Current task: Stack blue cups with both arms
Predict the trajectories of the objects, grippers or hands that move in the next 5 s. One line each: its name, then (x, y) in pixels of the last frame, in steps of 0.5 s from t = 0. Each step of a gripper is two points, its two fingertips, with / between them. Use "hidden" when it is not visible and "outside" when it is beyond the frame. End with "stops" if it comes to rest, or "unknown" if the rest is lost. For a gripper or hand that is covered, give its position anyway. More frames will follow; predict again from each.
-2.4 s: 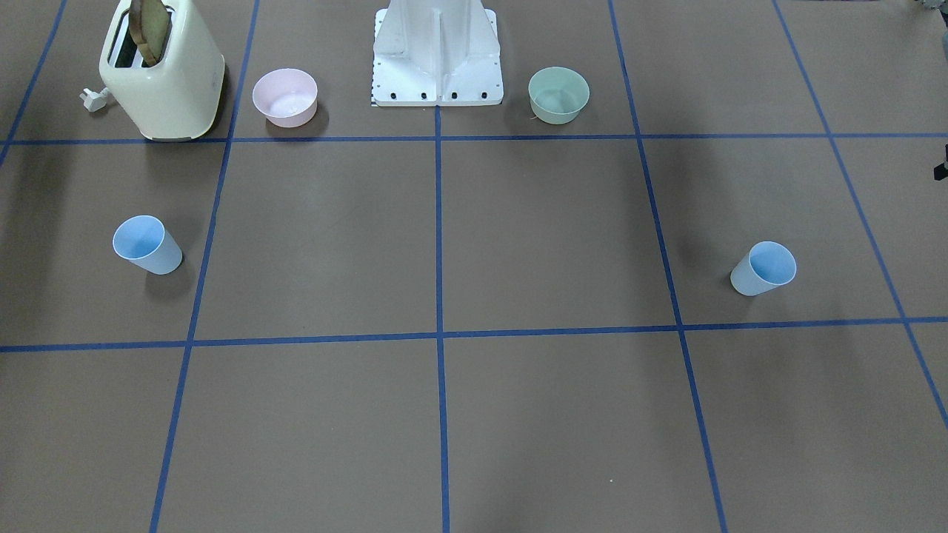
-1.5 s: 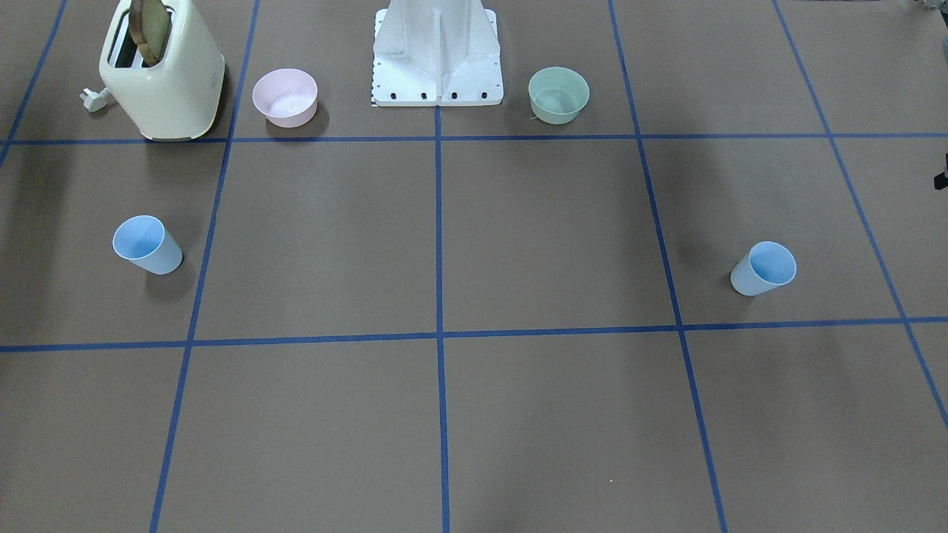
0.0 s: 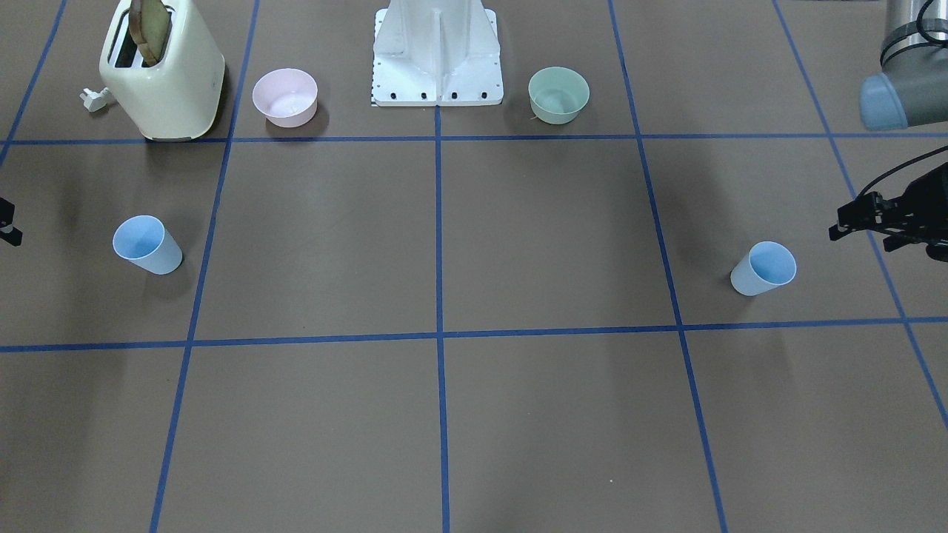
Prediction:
light blue cup: (763, 269) (763, 269) (763, 269) (763, 269) (758, 269) (745, 267) (731, 266) (702, 264) (643, 261) (584, 258) (542, 251)
robot's left gripper: (876, 249)/(826, 238) (846, 261)/(796, 251) (833, 267)/(787, 258) (816, 270)/(775, 261) (795, 269)/(773, 264) (782, 266)/(778, 265) (765, 259)/(764, 258) (736, 269)/(735, 269) (654, 266)/(653, 266) (577, 250)/(576, 250) (541, 239)/(540, 239)
robot's right gripper: (25, 241)/outside (60, 237)/outside (84, 235)/(23, 253) (94, 234)/(33, 253) (94, 234)/(34, 254) (95, 235)/(34, 254) (96, 235)/(35, 254) (104, 232)/(45, 252) (117, 230)/(59, 250) (123, 230)/(69, 249) (133, 238)/(80, 257)

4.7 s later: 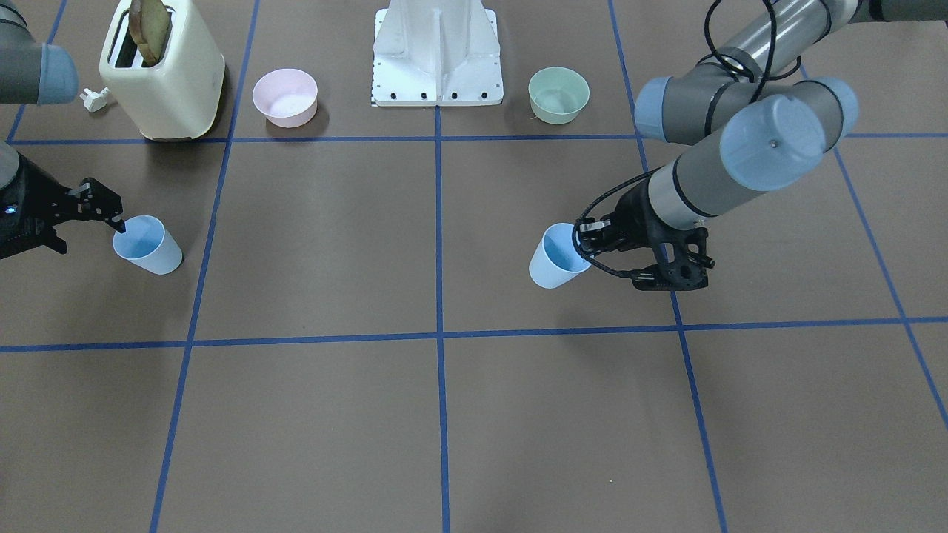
light blue cup: (558, 256) (530, 247) (502, 239) (474, 230) (472, 230) (472, 230) (466, 234) (453, 242) (448, 244) stops
light blue cup: (148, 244) (148, 244) (148, 244) (148, 244) (150, 244) (152, 243) (158, 243) (169, 244) (191, 243) (214, 241) (238, 239)
robot's left gripper: (556, 244)/(555, 243) (524, 234)/(523, 234) (500, 226)/(499, 226) (496, 226)/(495, 226) (496, 226)/(495, 226) (496, 226)/(495, 226) (486, 228)/(485, 228) (473, 236)/(472, 236) (471, 236)/(470, 236) (466, 234)/(465, 234) (467, 235)/(461, 234)
robot's right gripper: (126, 231)/(73, 250) (136, 243)/(83, 263) (143, 247)/(94, 265) (144, 246)/(96, 264) (143, 247)/(109, 260) (131, 252)/(130, 253) (137, 250)/(135, 251) (145, 253)/(144, 254) (167, 252)/(166, 253) (185, 253)/(183, 254) (212, 250)/(210, 251)

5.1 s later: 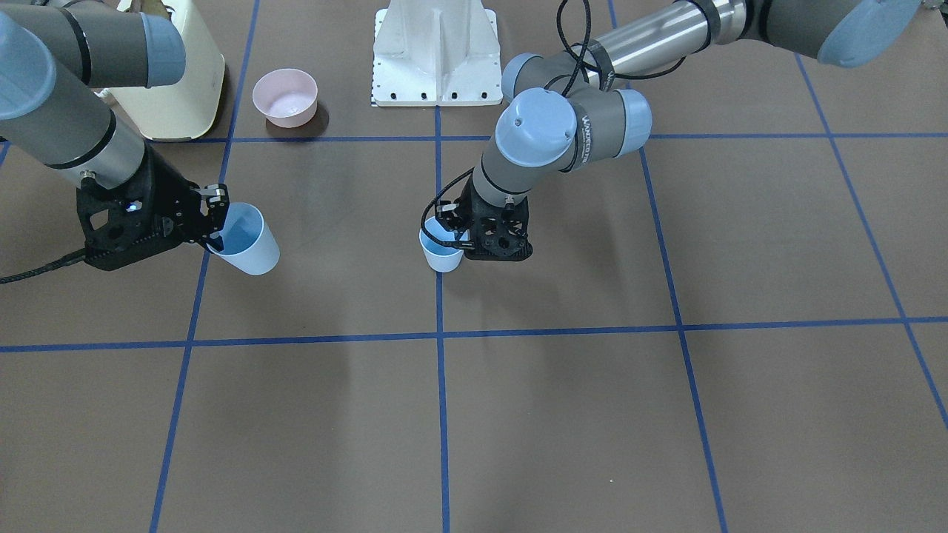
light blue cup: (244, 238) (292, 231) (339, 223) (393, 214) (412, 215) (430, 218) (441, 224) (442, 234) stops
robot's left gripper: (468, 235)/(460, 234) (483, 236)/(448, 233) (531, 249)/(492, 243) (625, 273)/(586, 263) (686, 285)/(643, 272) (696, 286)/(652, 272) (696, 287)/(652, 273) (696, 287)/(652, 273) (701, 288)/(657, 275) (752, 298)/(703, 282) (828, 303)/(776, 283)
robot's right gripper: (222, 247)/(220, 248) (259, 238)/(257, 239) (318, 231)/(316, 232) (369, 221)/(368, 222) (405, 213)/(403, 213) (414, 217)/(412, 217) (422, 226)/(420, 226) (424, 226)/(415, 228) (437, 221)/(386, 236) (370, 266)/(307, 278) (270, 313)/(202, 321)

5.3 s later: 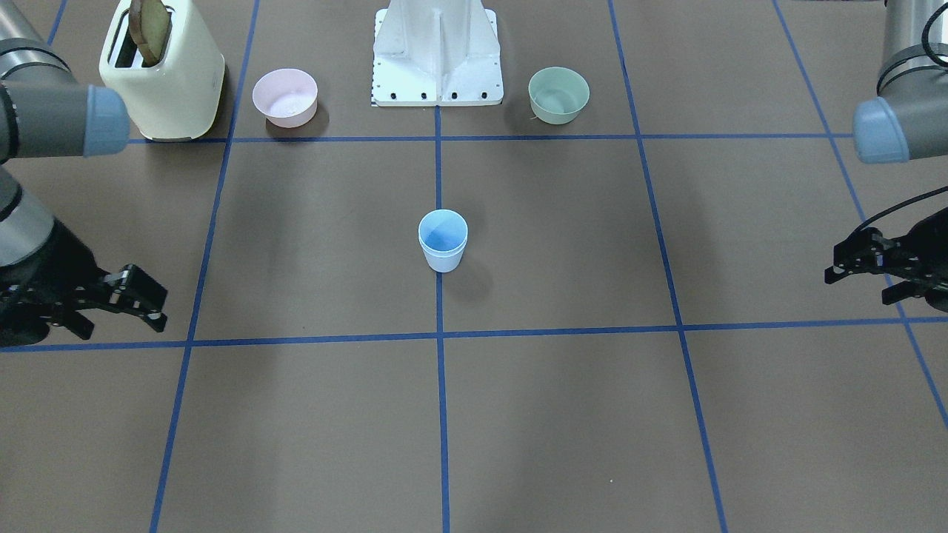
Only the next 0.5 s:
robot's left gripper: (877, 299)/(824, 279) outside/(911, 265)
robot's right gripper: (167, 328)/(99, 334) outside

